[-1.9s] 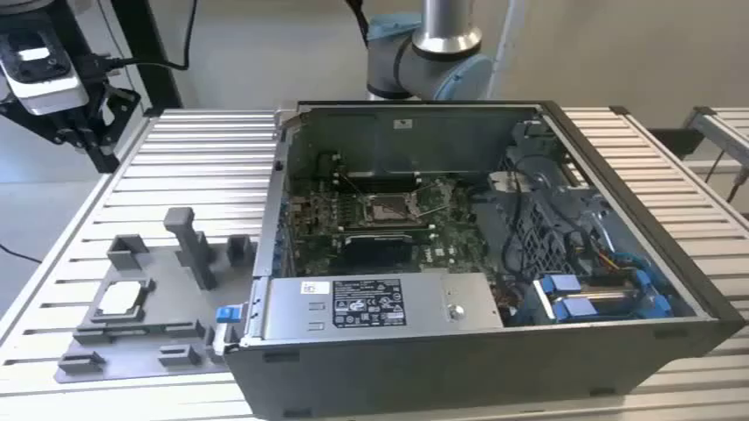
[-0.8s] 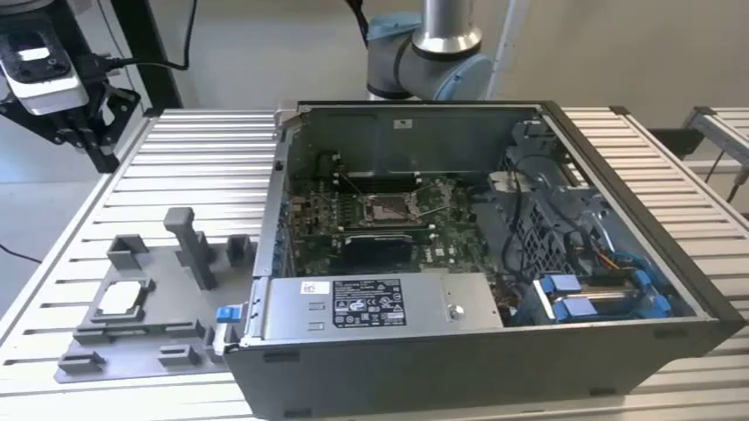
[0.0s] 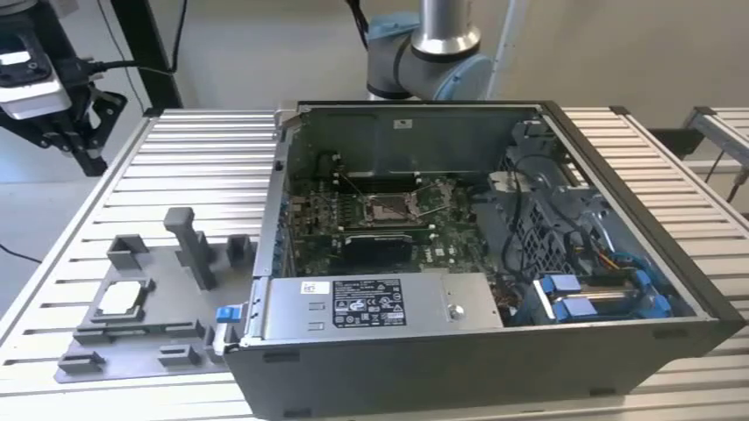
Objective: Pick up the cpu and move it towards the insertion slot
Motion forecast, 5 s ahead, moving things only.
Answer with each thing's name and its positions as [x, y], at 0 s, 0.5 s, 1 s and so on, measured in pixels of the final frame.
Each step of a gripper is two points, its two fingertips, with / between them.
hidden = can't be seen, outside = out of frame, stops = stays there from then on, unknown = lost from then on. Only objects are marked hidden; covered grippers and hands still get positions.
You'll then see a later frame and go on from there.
gripper: [95, 165]/[95, 165] [82, 176]/[82, 176] [79, 186]/[79, 186] [79, 186]/[79, 186] [115, 178]/[30, 178] [115, 178]/[30, 178] [115, 178]/[30, 178] [116, 180]/[32, 181] [119, 186]/[37, 186] [118, 191]/[37, 192] [121, 197]/[40, 198]

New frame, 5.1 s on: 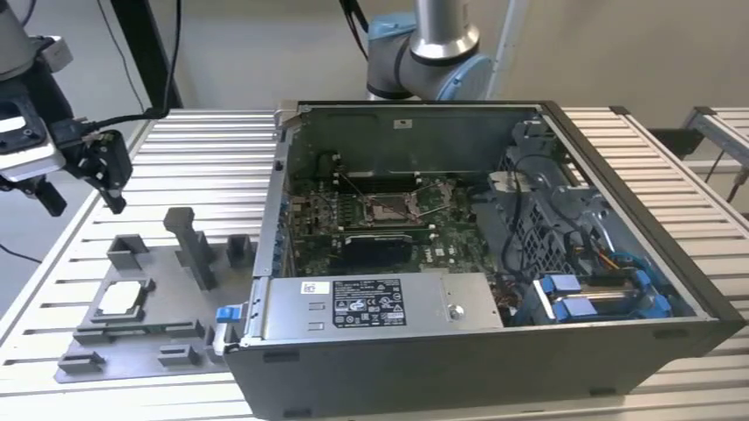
gripper: [121, 198]/[41, 199] [124, 204]/[45, 205] [127, 211]/[49, 212] [129, 218]/[52, 220] [130, 225]/[54, 226] [132, 231]/[57, 234] [134, 238]/[59, 241] [135, 245]/[61, 247] [137, 250]/[64, 252] [140, 254]/[67, 257] [142, 258]/[70, 260]

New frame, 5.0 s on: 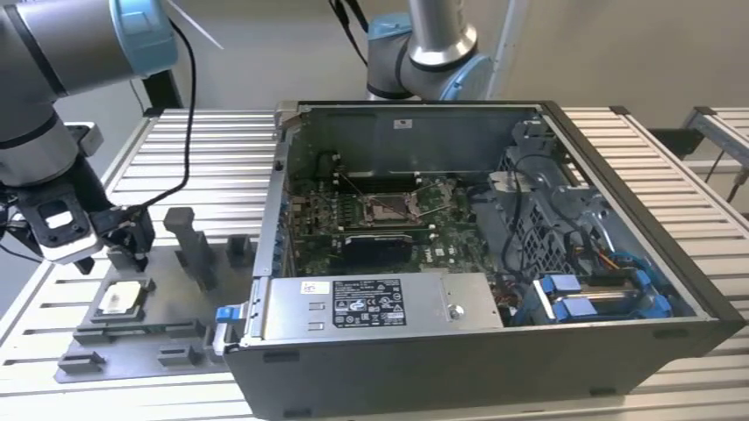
gripper: [142, 258]/[70, 260] [141, 263]/[69, 266] [140, 269]/[68, 271] [140, 274]/[68, 277] [140, 278]/[69, 281] [141, 282]/[70, 285] [142, 285]/[71, 288] stops

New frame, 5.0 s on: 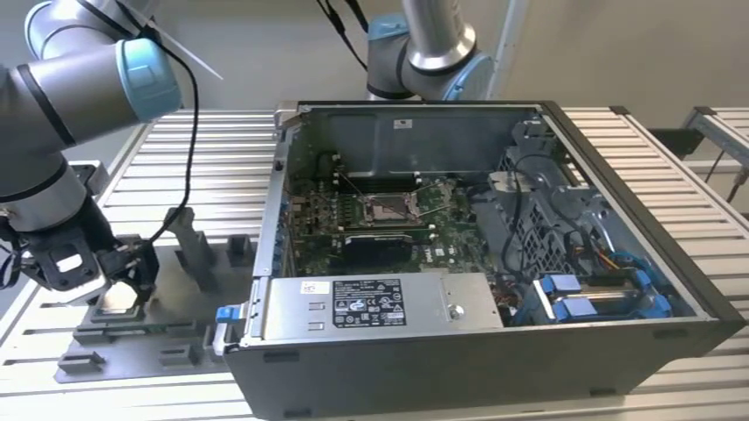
square silver CPU: [119, 297] [119, 297] [119, 297] [119, 297] [112, 288] [105, 278] [98, 269] [90, 259] [81, 248] [70, 236] [60, 224]
gripper: [145, 288]/[76, 292] [145, 288]/[76, 292] [115, 295]/[115, 295] [115, 295]/[115, 295] [112, 290]/[112, 290] [105, 280]/[105, 280] [98, 270]/[98, 270] [91, 259]/[91, 259] [82, 247]/[82, 247] [74, 234]/[74, 234] [65, 221]/[65, 221]

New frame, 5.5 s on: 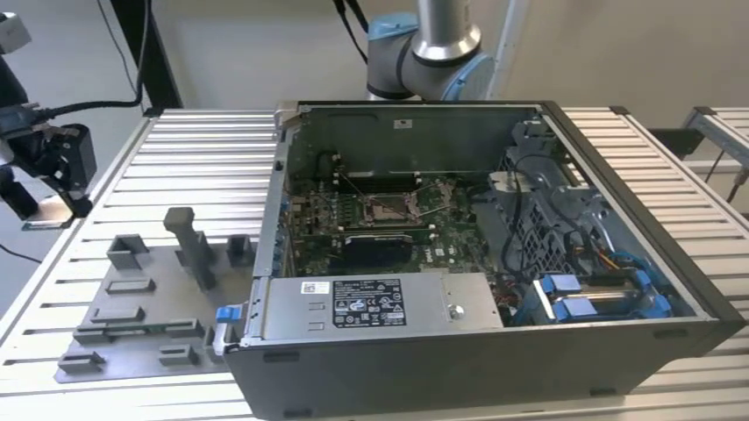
square silver CPU: [49, 212] [49, 208] [48, 204] [48, 200] [60, 199] [81, 197] [102, 197] [122, 195] [143, 195] [161, 195] [177, 194]
gripper: [56, 208]/[56, 208] [50, 200]/[50, 200] [48, 197]/[48, 197] [49, 197]/[49, 197] [67, 197]/[67, 197] [88, 196]/[88, 196] [108, 196]/[108, 196] [125, 196]/[125, 196] [143, 196]/[143, 196] [161, 196]/[161, 196] [177, 195]/[177, 195]

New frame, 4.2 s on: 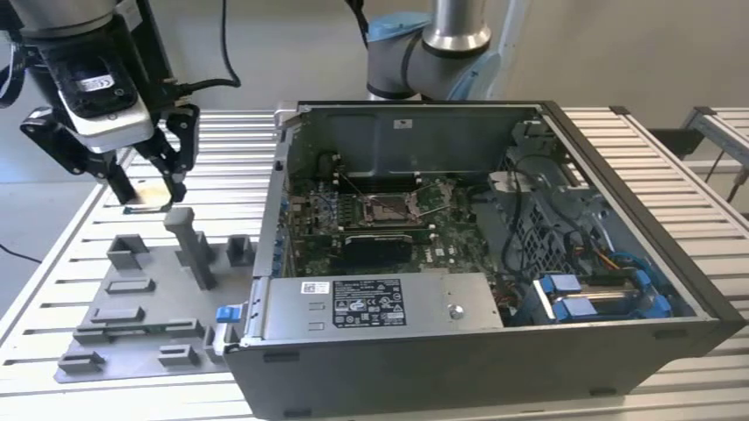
square silver CPU: [151, 195] [167, 195] [184, 194] [200, 193] [217, 193] [238, 192] [257, 191] [274, 190] [293, 190] [312, 189] [330, 188]
gripper: [151, 196]/[151, 196] [167, 196]/[167, 196] [183, 195]/[183, 195] [201, 195]/[201, 195] [218, 195]/[218, 195] [236, 195]/[236, 195] [253, 195]/[253, 195] [271, 194]/[271, 194] [289, 194]/[289, 194] [307, 194]/[307, 194] [325, 194]/[325, 194]

